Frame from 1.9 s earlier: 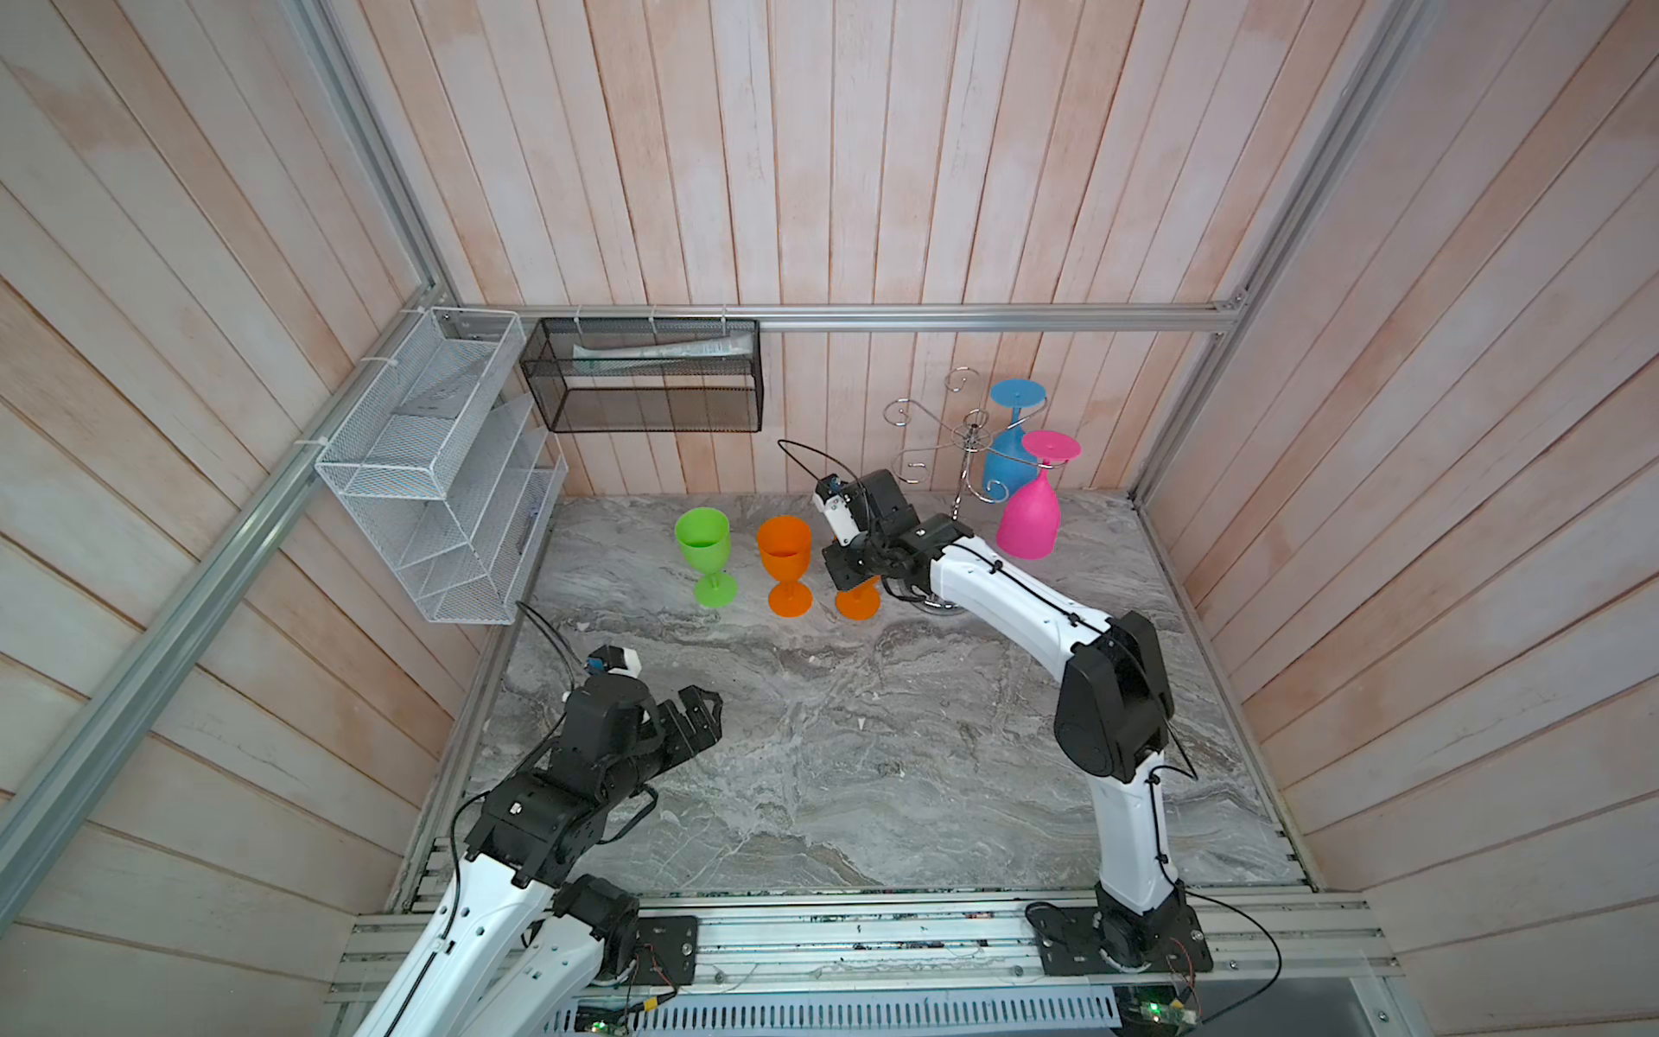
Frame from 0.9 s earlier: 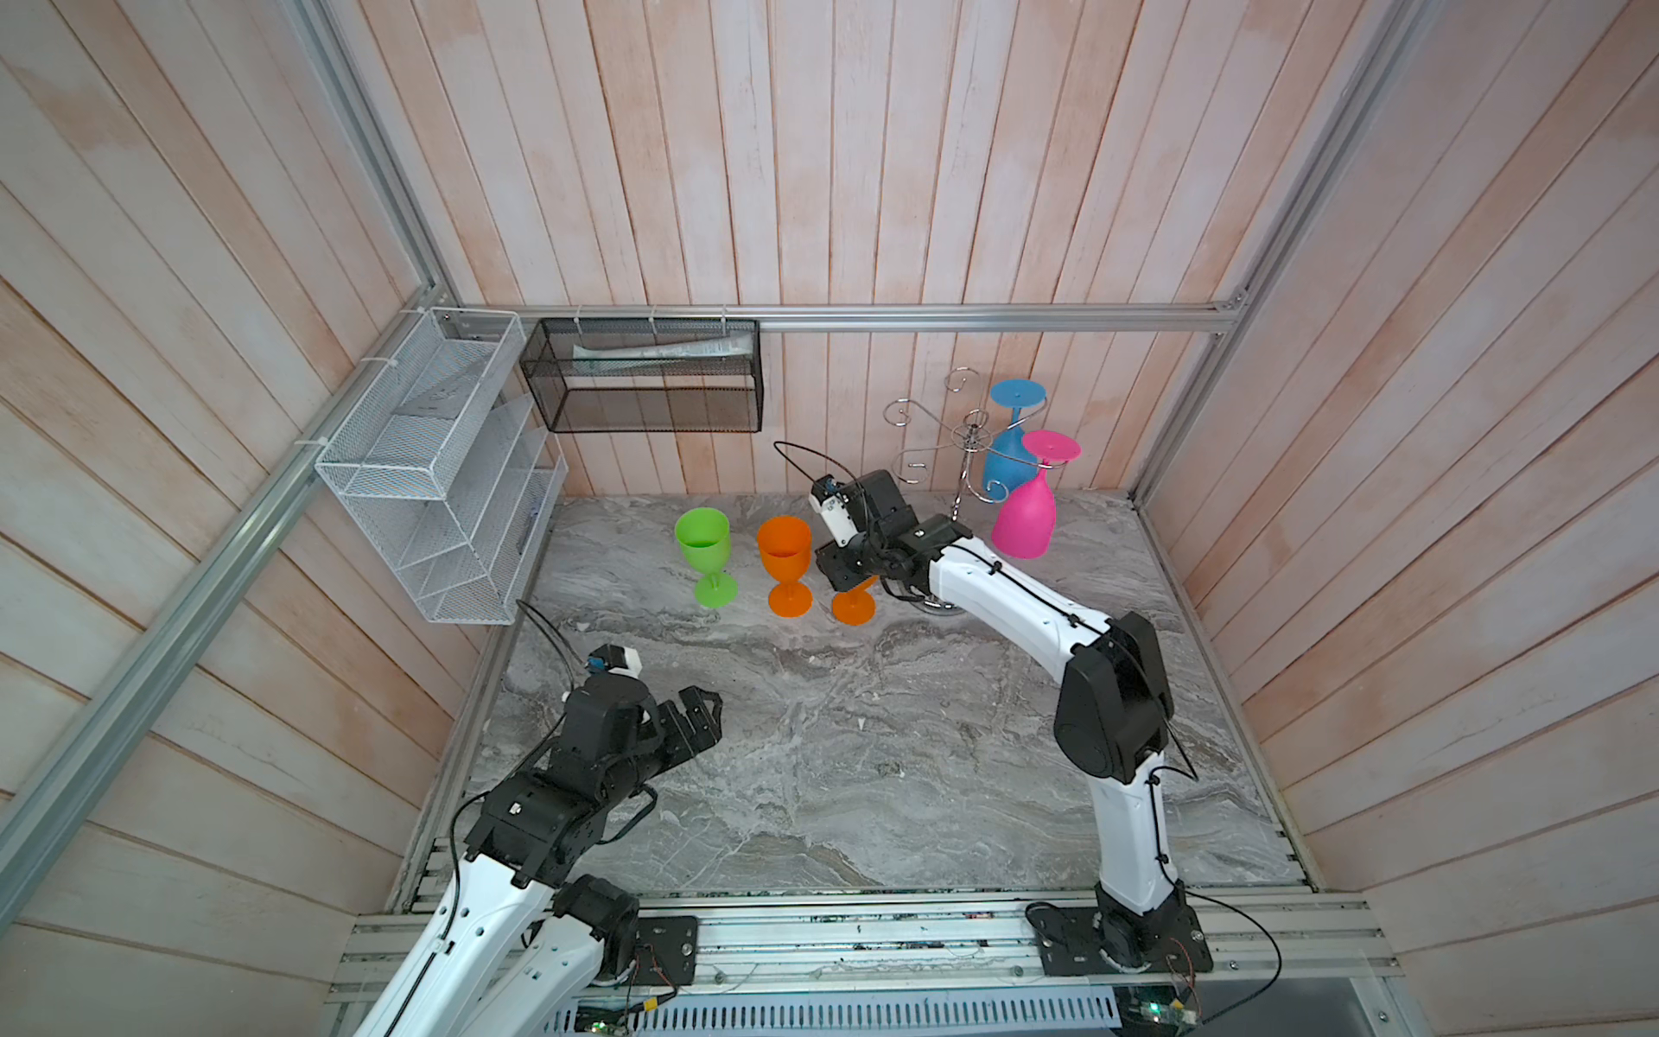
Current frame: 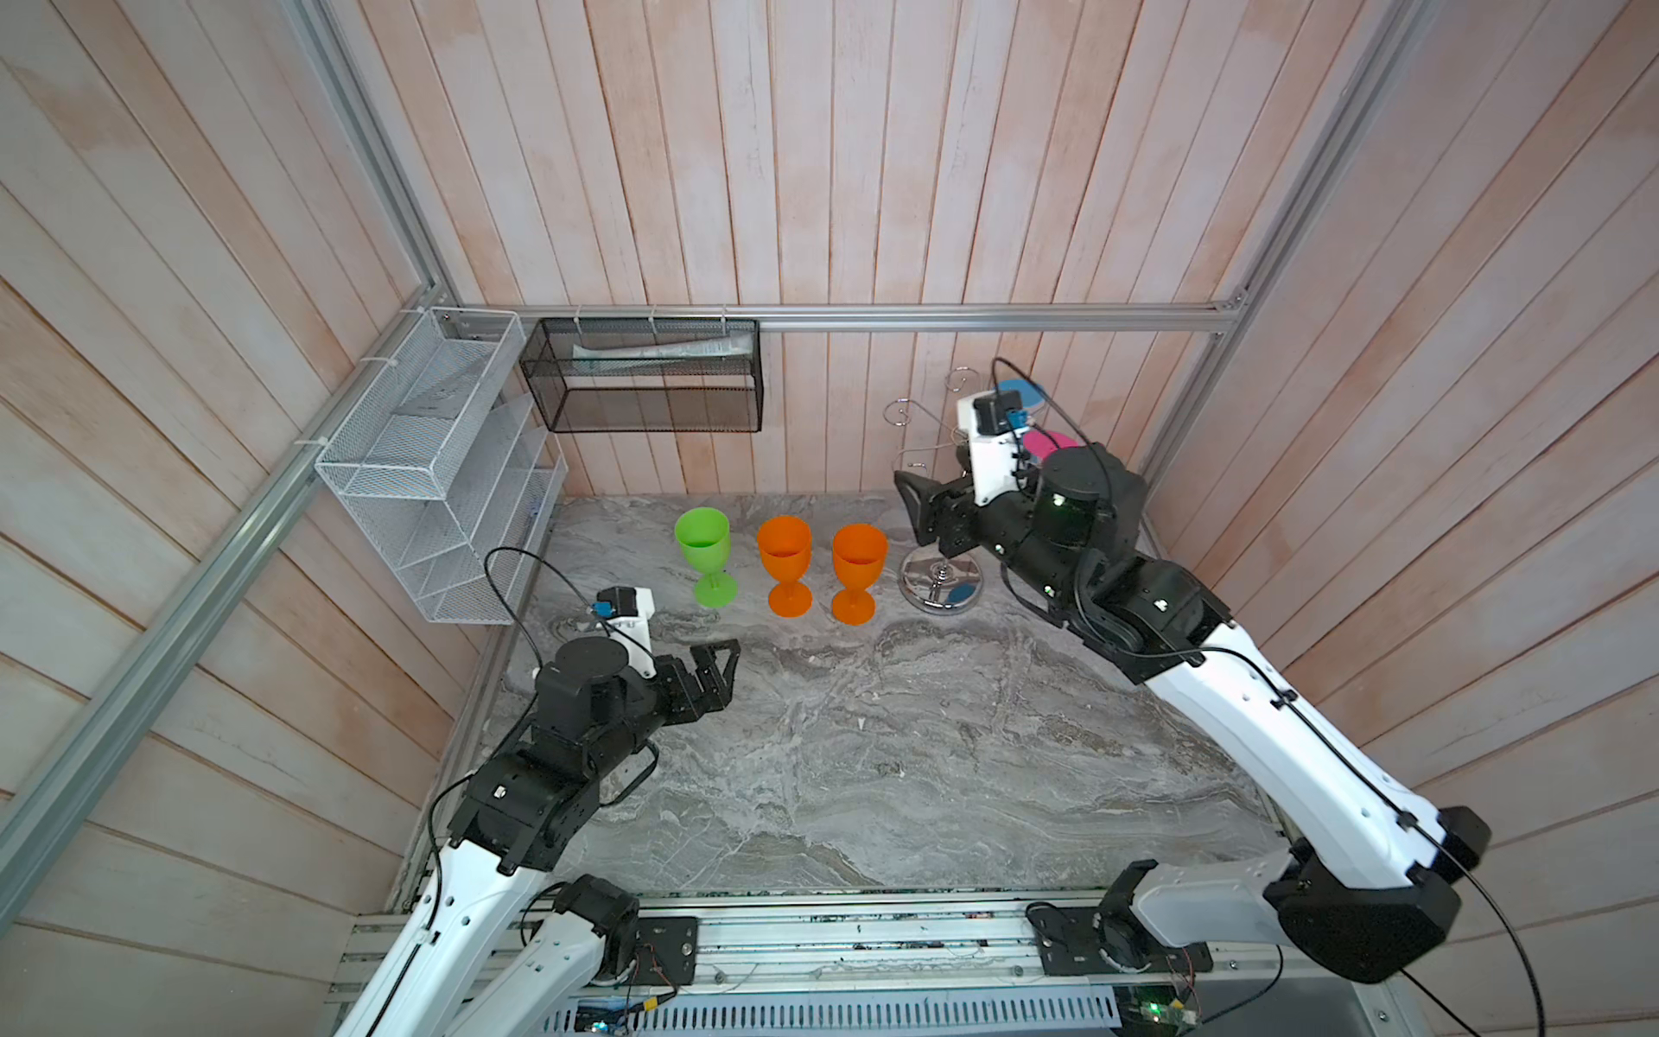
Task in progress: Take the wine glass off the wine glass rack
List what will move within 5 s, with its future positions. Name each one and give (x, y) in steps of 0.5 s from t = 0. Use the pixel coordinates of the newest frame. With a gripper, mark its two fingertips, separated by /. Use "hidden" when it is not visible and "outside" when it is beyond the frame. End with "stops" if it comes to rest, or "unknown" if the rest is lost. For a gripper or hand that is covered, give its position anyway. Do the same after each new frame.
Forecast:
robot's left gripper: (675, 658)/(738, 646) (777, 594)/(841, 631) (852, 605)/(907, 677) (838, 615)/(894, 682) (822, 607)/(882, 671) stops
robot's right gripper: (899, 475)/(956, 453) (1089, 449)/(1130, 467) (1126, 460)/(1141, 488) (1105, 461)/(1111, 485) (1084, 448)/(1089, 468) (1070, 441)/(1072, 447) (1074, 437)/(1075, 437) (1083, 441)/(1084, 441) (1081, 448)/(1081, 449) (1054, 448)/(1054, 449) (1051, 425)/(1051, 426)

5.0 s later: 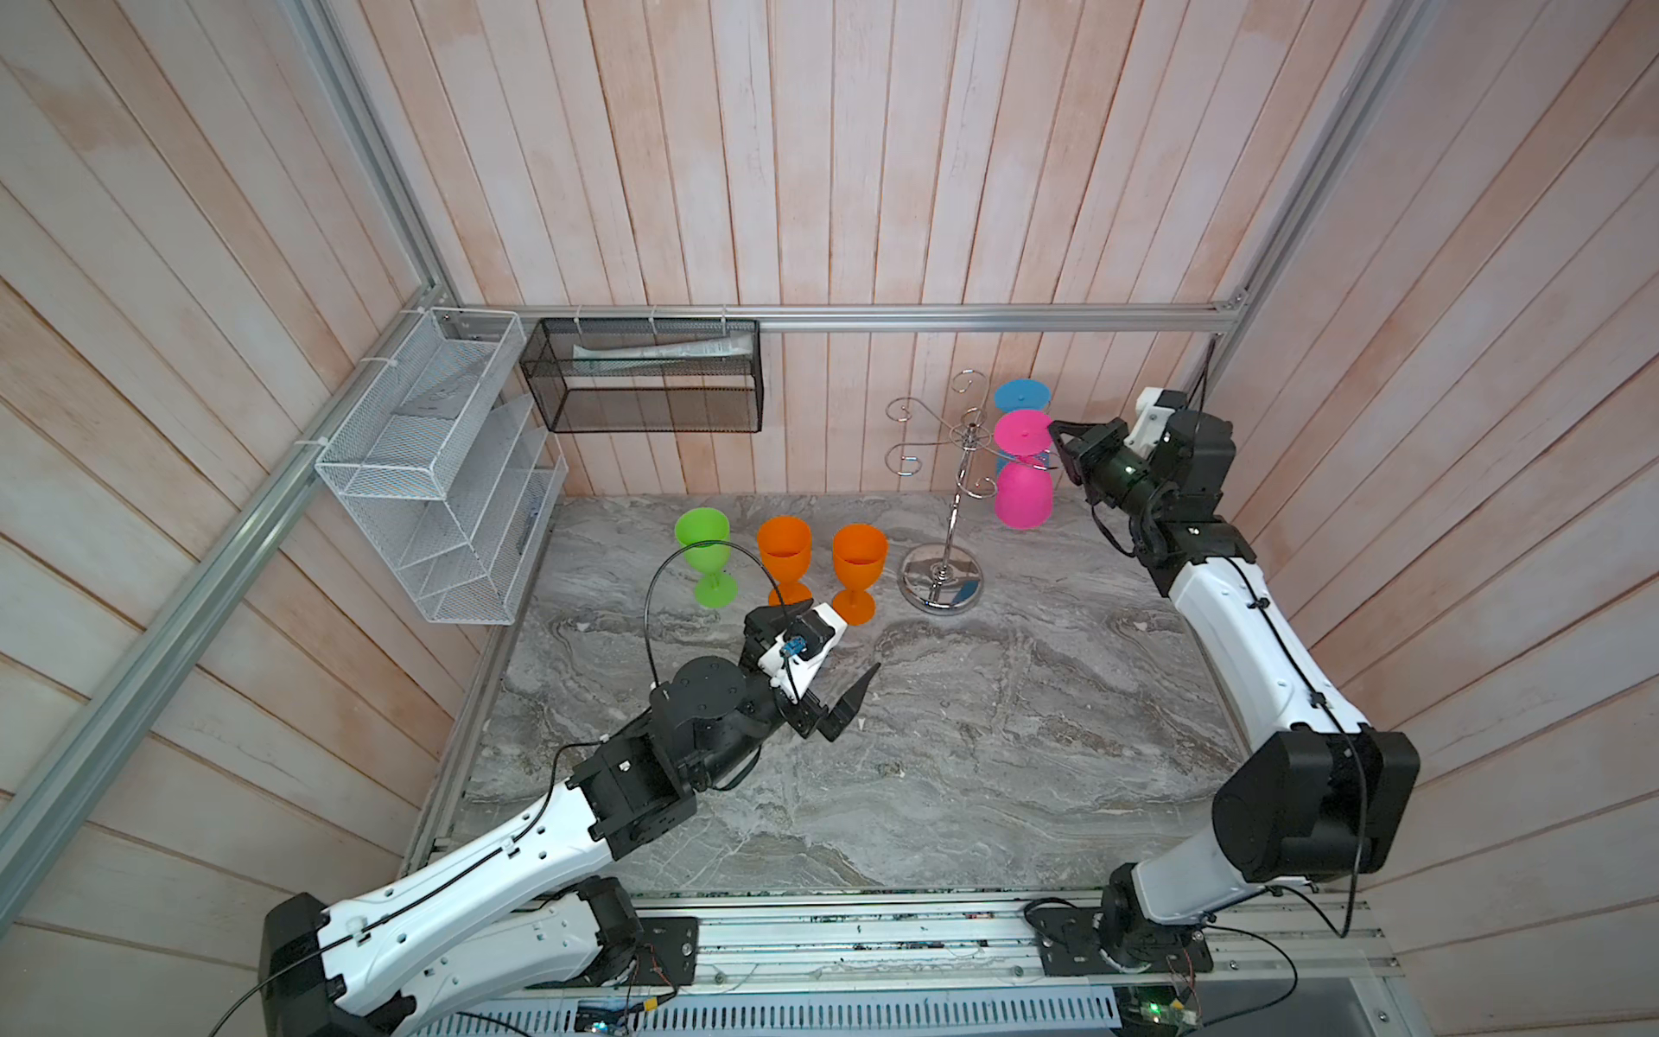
pink wine glass: (1024, 472) (1044, 465) (1081, 480) (1084, 552) (1006, 651) (954, 679) (938, 687) (943, 674) (951, 662) (950, 647) (941, 652)
robot's left gripper: (813, 603)/(876, 665) (811, 602)/(874, 663) (812, 602)/(875, 663) (816, 606)/(879, 669) (820, 609)/(882, 671) (813, 598)/(878, 656) (776, 629)/(846, 668) (764, 670)/(828, 679) (788, 686)/(849, 689) (812, 646)/(870, 697) (865, 645)/(895, 689)
robot's right gripper: (1051, 425)/(1051, 426) (1069, 420)/(1070, 421) (1109, 431)/(1109, 432) (1130, 516)/(1131, 517) (1019, 630)/(1019, 630) (963, 657)/(964, 657) (927, 672)/(928, 672) (920, 681)/(920, 680) (924, 678)/(925, 678) (952, 623)/(952, 623) (943, 626)/(943, 626)

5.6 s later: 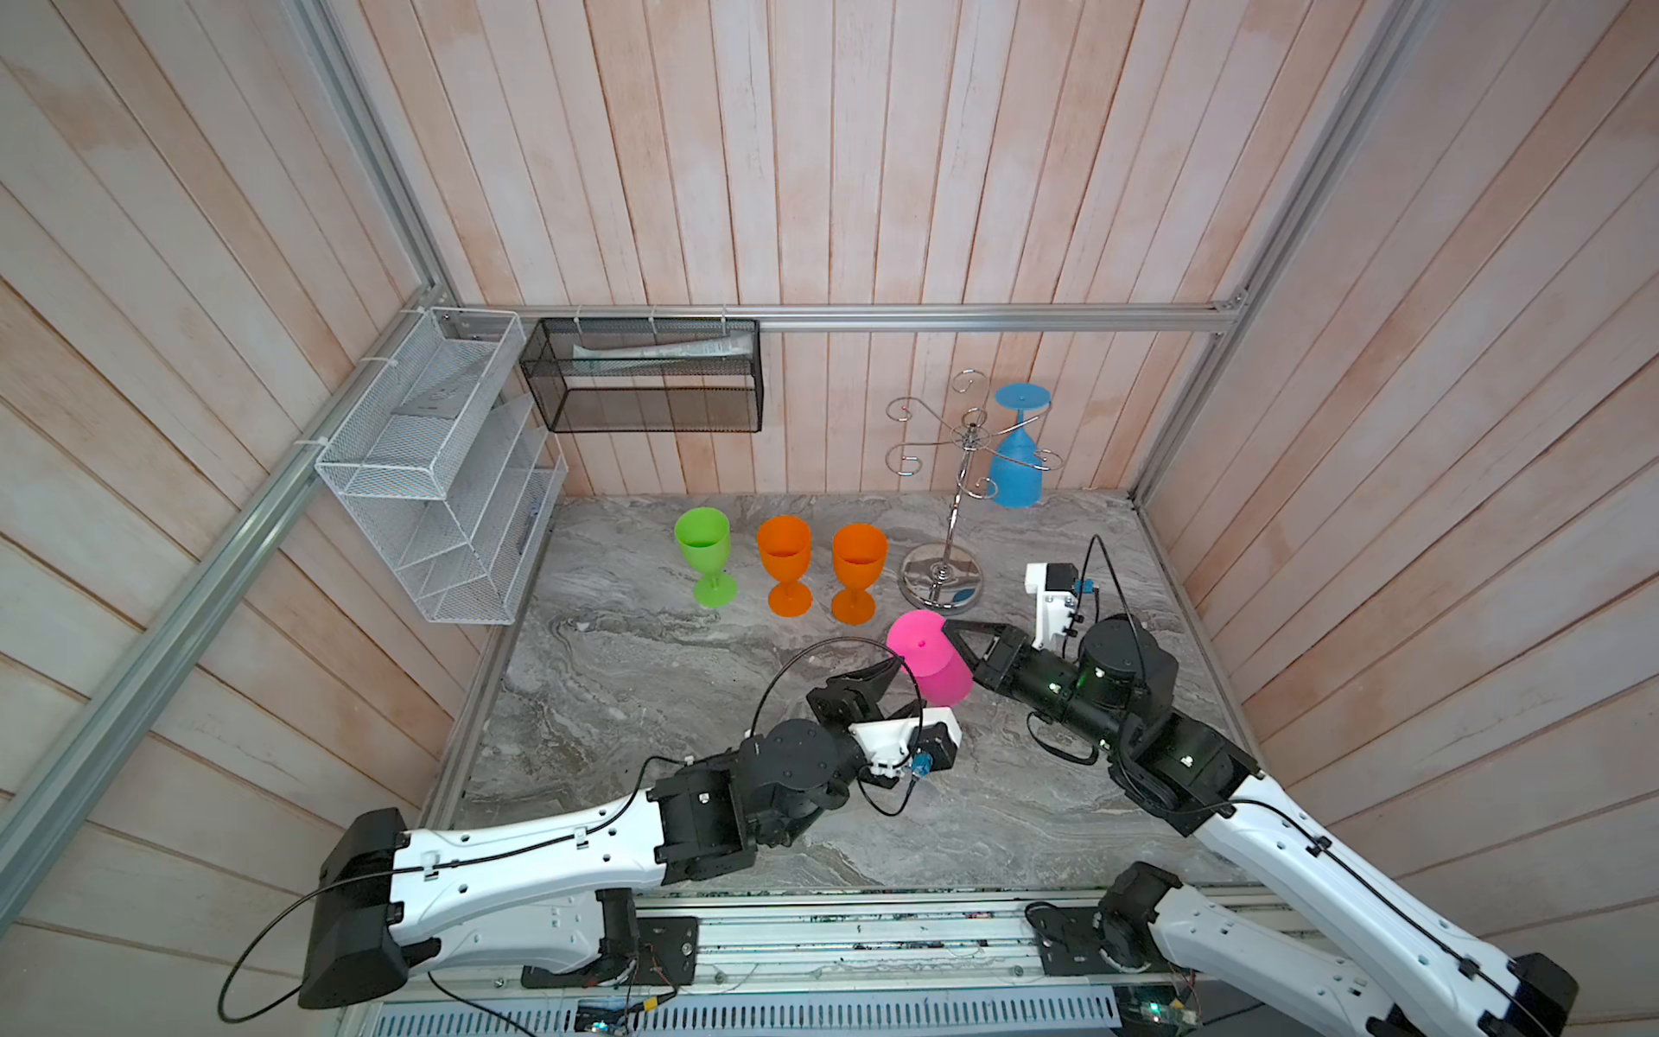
pink wine glass: (931, 658) (928, 657) (930, 658) (933, 662) (935, 671) (932, 687) (915, 700) (863, 669) (848, 671) (837, 671) (826, 669)
robot's left gripper: (901, 660)/(920, 700) (927, 664)/(936, 696) (930, 650)/(934, 663) (930, 652)/(931, 654) (919, 646)/(920, 648) (870, 634)/(872, 635) (824, 659)/(826, 660) (771, 668)/(772, 667) (763, 683)/(764, 683) (762, 690)/(763, 689) (750, 688)/(751, 688)
robot's right gripper: (946, 625)/(947, 625) (945, 622)/(946, 623) (946, 622)/(946, 622) (946, 617)/(946, 618) (951, 607)/(963, 613) (1010, 597)/(1029, 602) (1026, 609)/(1046, 607) (998, 626)/(1016, 618) (893, 685)/(910, 667) (865, 671)/(879, 656) (831, 677)/(841, 665)

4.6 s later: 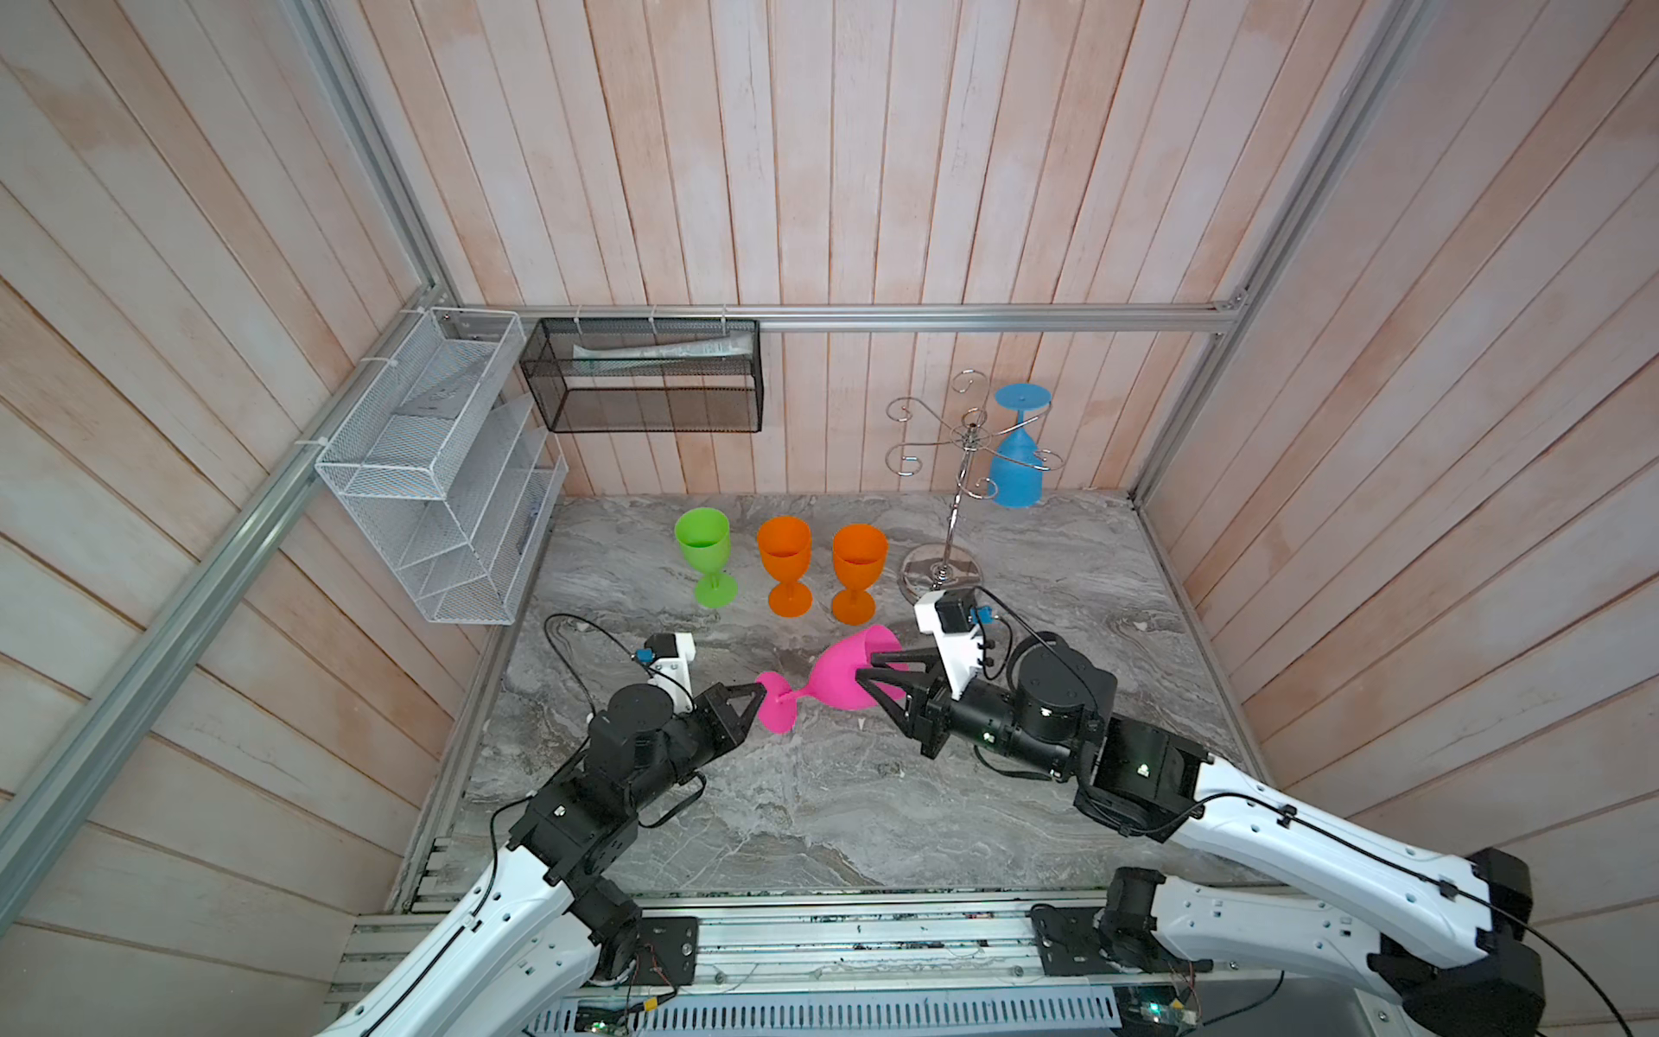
pink wine glass: (835, 671) (824, 669) (822, 669) (799, 653) (774, 639) (753, 621) (755, 613) stops
robot's left gripper: (761, 689)/(762, 689) (747, 689)/(748, 688) (743, 692)/(747, 689) (714, 725)/(749, 699) (696, 767)/(738, 733) (692, 781)/(736, 745) (694, 788)/(739, 752) (698, 782)/(742, 746) (698, 780)/(742, 744) (685, 749)/(732, 718) (675, 701)/(729, 680)
robot's right gripper: (858, 673)/(871, 660) (828, 677)/(837, 667) (821, 671)/(823, 670) (796, 649)/(797, 648) (764, 631)/(766, 630) (731, 612)/(732, 611) (732, 606)/(733, 606) (736, 604)/(736, 604) (721, 605)/(743, 589) (699, 586)/(739, 556) (755, 539)/(812, 505)

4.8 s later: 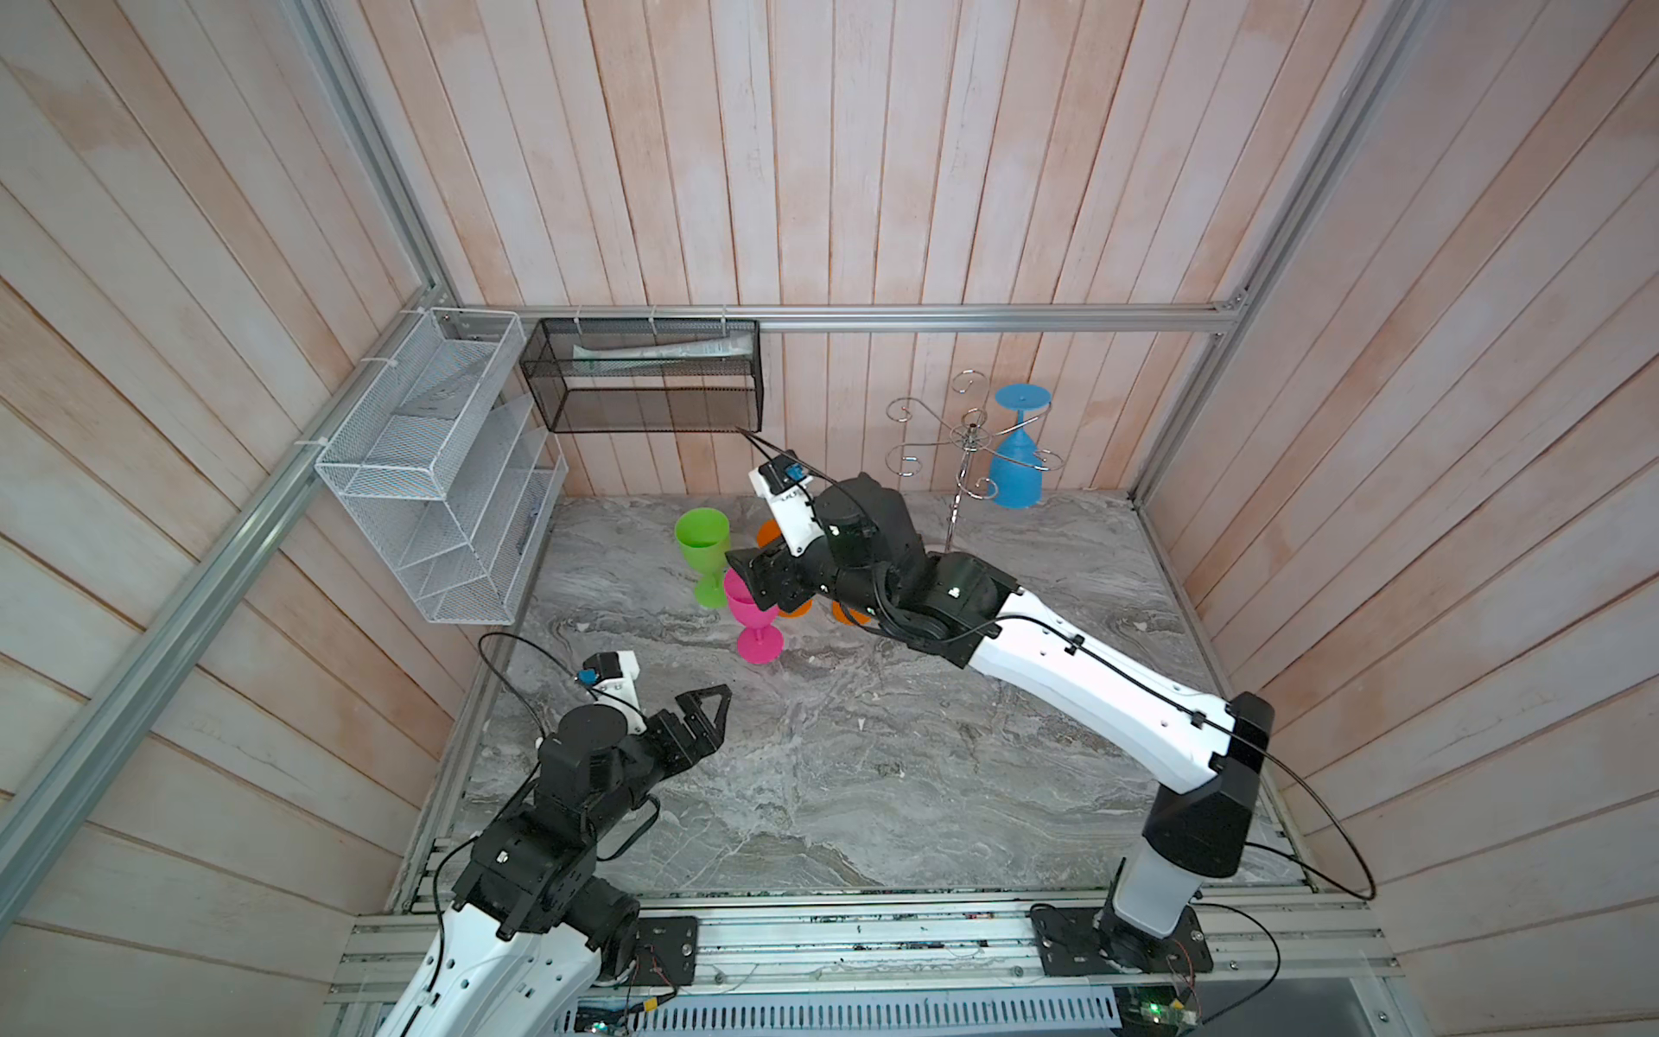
blue wine glass: (1019, 451) (1019, 451) (1019, 451) (1019, 451) (1019, 451) (1019, 451) (1019, 451) (1020, 454) (1023, 470) (1023, 485) (1021, 488)
robot's left gripper: (677, 716)/(728, 691) (676, 682)/(735, 668) (709, 594)/(773, 602) (781, 587)/(845, 621) (769, 596)/(833, 632) (768, 595)/(832, 633) (769, 595)/(833, 633) stops
robot's right gripper: (728, 557)/(779, 521) (828, 503)/(890, 480) (999, 448)/(1056, 455) (1077, 467)/(1118, 491) (1091, 482)/(1134, 505) (1101, 486)/(1144, 497) (1083, 475)/(1125, 479) (1062, 454)/(1105, 452) (1032, 459)/(1077, 456) (985, 469)/(1035, 476) (1009, 472)/(1060, 486)

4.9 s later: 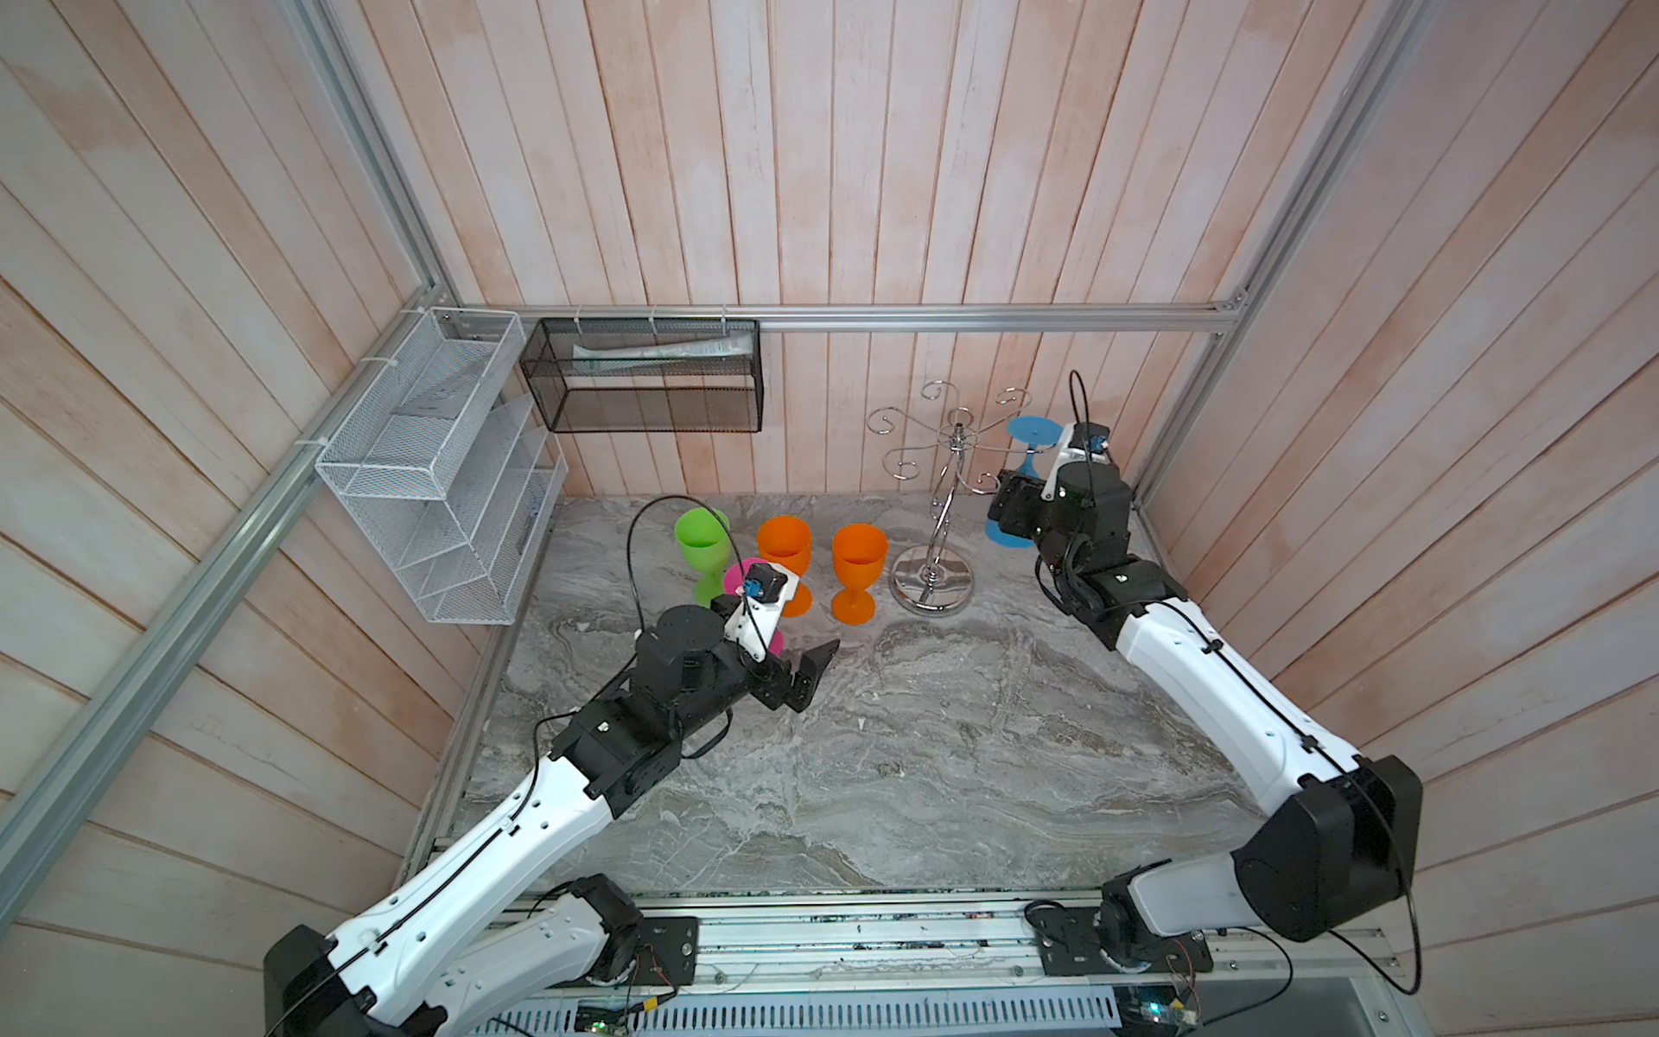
robot's right gripper: (1002, 473)/(1052, 487) (1076, 451)/(1120, 469) (1089, 419)/(1109, 443) (1066, 425)/(1078, 447) (1060, 428)/(1067, 443) (1057, 429)/(1061, 437) (1056, 424)/(1056, 425) (1056, 423)/(1057, 424) (1062, 425)/(1062, 425) (1079, 428)/(1079, 429) (1073, 445)/(1073, 445)

